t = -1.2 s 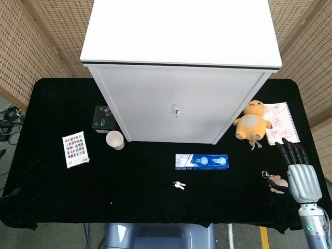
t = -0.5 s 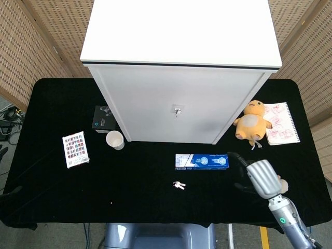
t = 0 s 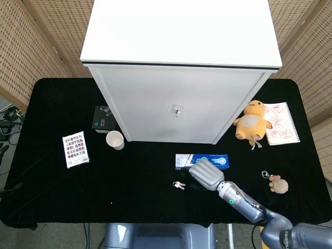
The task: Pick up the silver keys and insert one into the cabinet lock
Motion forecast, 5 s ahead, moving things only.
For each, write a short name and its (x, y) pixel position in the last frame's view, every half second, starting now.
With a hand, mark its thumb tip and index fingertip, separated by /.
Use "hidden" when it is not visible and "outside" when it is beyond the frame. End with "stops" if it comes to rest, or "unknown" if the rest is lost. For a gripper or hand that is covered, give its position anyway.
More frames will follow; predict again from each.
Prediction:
silver keys on a ring: (179, 185) (179, 185) hidden hidden hidden hidden hidden hidden hidden hidden (187, 136)
right robot hand: (190, 185)/(182, 170) (175, 189)/(167, 179) (174, 187)/(168, 179) (174, 186)/(170, 182) (174, 186)/(172, 183) (174, 186)/(172, 182) (174, 185)/(171, 182) (174, 181)/(171, 177) (178, 164)/(175, 158) (187, 146)/(183, 140) (183, 132)/(177, 125)

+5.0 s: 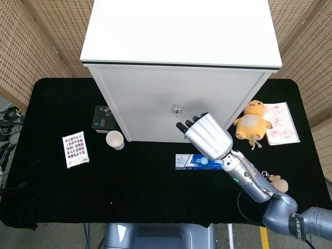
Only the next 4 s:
silver keys on a ring: (187, 136) hidden hidden hidden hidden hidden hidden (175, 119) (175, 118)
right robot hand: (183, 132)/(177, 125) (173, 128)/(168, 122) (170, 122)/(165, 115) (170, 120)/(165, 114) (171, 118)/(166, 112) (172, 117)/(167, 111) (175, 118)/(168, 109) (182, 124)/(175, 113) (189, 132)/(183, 120)

